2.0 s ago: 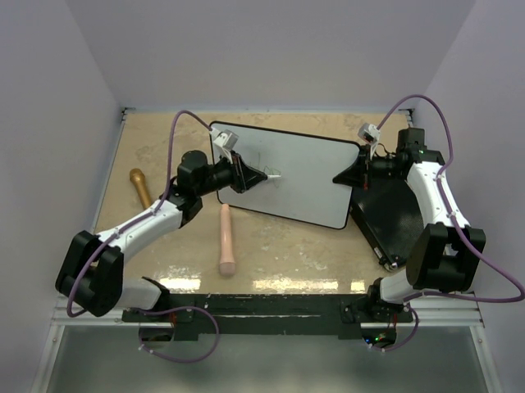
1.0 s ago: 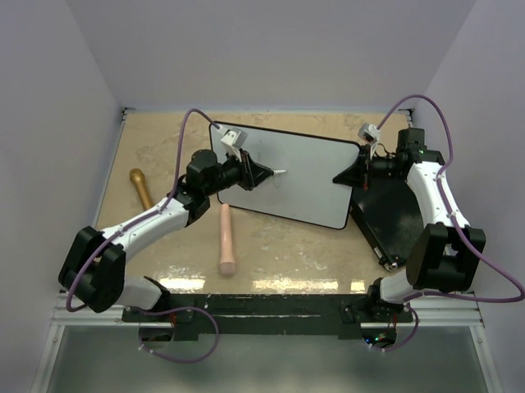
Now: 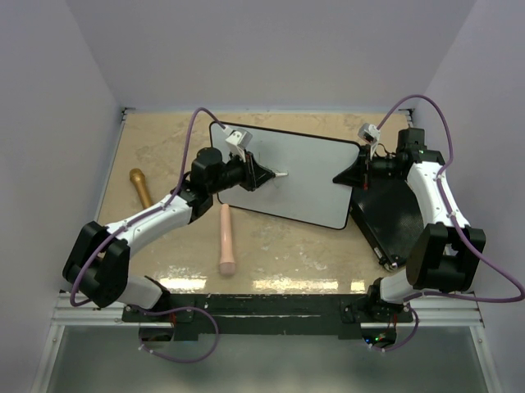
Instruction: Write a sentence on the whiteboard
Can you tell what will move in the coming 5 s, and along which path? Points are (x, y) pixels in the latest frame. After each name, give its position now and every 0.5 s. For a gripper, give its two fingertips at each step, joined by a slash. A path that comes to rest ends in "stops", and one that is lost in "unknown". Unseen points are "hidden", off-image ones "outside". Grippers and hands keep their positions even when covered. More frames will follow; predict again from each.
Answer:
white marker pen: (275, 174) (273, 176) (271, 177) (271, 181) (272, 184) (272, 187) (268, 182) (280, 177) stops
robot's left gripper: (272, 172)/(273, 173) (267, 170)/(269, 170) (268, 173)/(269, 174) (270, 180)/(272, 181) (272, 183)/(274, 184) (269, 185)/(271, 185) (266, 180)/(267, 181) (279, 174)/(280, 175) stops

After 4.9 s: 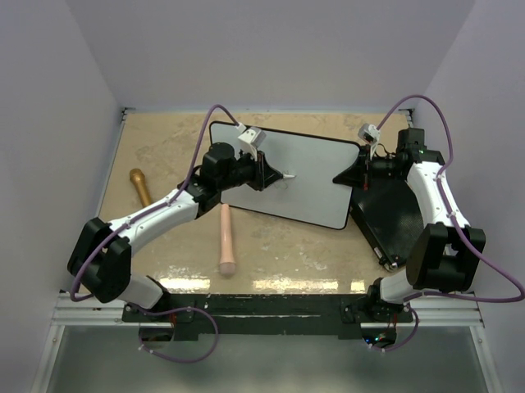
white marker pen: (282, 176) (279, 175) (278, 175) (277, 177) (278, 180) (280, 183) (280, 185) (278, 187) (276, 181) (261, 175) (236, 180)
robot's left gripper: (280, 174)/(281, 174) (276, 171)/(277, 171) (274, 173)/(276, 174) (274, 174)/(276, 175) (276, 177)/(278, 178) (279, 181)/(280, 182) (278, 183)/(280, 184) (276, 186)/(277, 187) (276, 183)/(278, 184) (251, 171)/(252, 172) (232, 182)/(234, 183)

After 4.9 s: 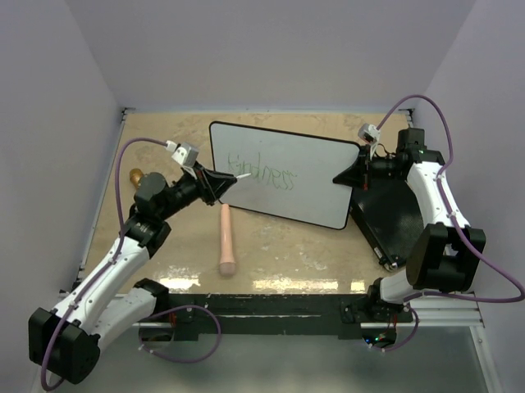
black-framed whiteboard: (285, 174) (285, 174) (285, 175) (285, 175) (286, 175) (287, 177) (290, 178) (293, 177) (295, 174) stops
white marker pen: (237, 178) (235, 186) (260, 205) (266, 210) (263, 211) (255, 208) (254, 204) (258, 206) (263, 212) (255, 205) (243, 196)
robot's left gripper: (234, 177)/(235, 178) (232, 186)/(234, 187) (259, 205)/(260, 206) (265, 212)/(266, 214) (261, 212)/(263, 214) (252, 208)/(253, 210) (250, 202)/(251, 203) (253, 202)/(255, 203) (261, 211)/(262, 212) (255, 206)/(257, 207) (240, 194)/(242, 195)

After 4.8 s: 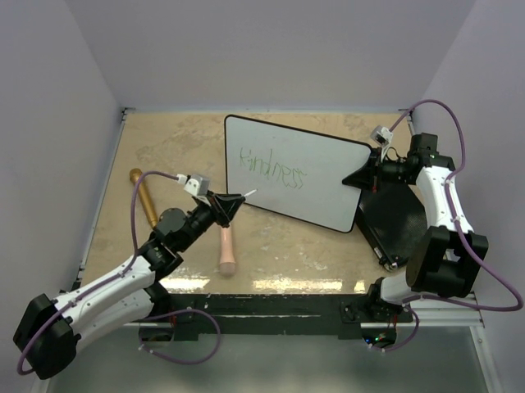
white marker pen: (244, 196) (242, 196) (243, 197) (245, 199) (254, 203) (281, 199) (303, 199) (306, 191) stops
robot's left gripper: (242, 196)/(244, 197) (239, 195)/(241, 195) (240, 198)/(242, 199) (240, 197)/(242, 198) (247, 204)/(249, 205) (278, 197)/(280, 198) (300, 197)/(302, 199) (305, 190)/(307, 191) (303, 192)/(305, 193) (301, 191)/(303, 193) (299, 189)/(300, 190)

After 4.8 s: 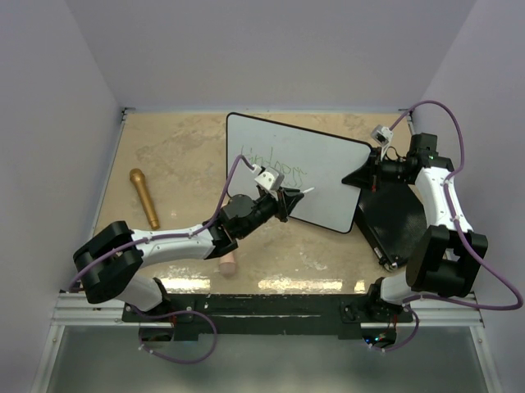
white marker pen: (303, 192) (308, 190) (312, 189) (310, 186) (306, 183) (304, 182) (303, 184) (303, 190) (307, 188) (311, 182) (316, 176)
robot's left gripper: (301, 191)/(302, 193) (303, 189)/(305, 191) (310, 187)/(312, 189) (308, 185)/(310, 187) (304, 181)/(306, 183) (302, 180)/(303, 181) (300, 182)/(302, 183) (301, 188)/(303, 189) (307, 185)/(308, 187) (310, 180)/(311, 182) (317, 170)/(318, 171)

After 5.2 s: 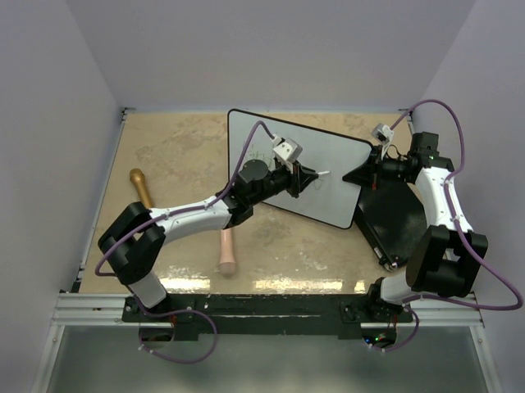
white marker pen: (317, 174) (317, 175) (316, 178) (313, 185) (310, 188) (311, 185) (313, 184) (315, 185) (319, 183) (316, 188) (314, 193)
robot's left gripper: (316, 173)/(317, 174) (315, 173)/(317, 174) (315, 175)/(316, 176) (309, 185)/(311, 186) (307, 189)/(309, 190) (308, 183)/(310, 185) (311, 183)/(312, 184) (313, 182)/(314, 184) (317, 179)/(318, 181) (314, 185)/(315, 187) (312, 191)/(314, 192)

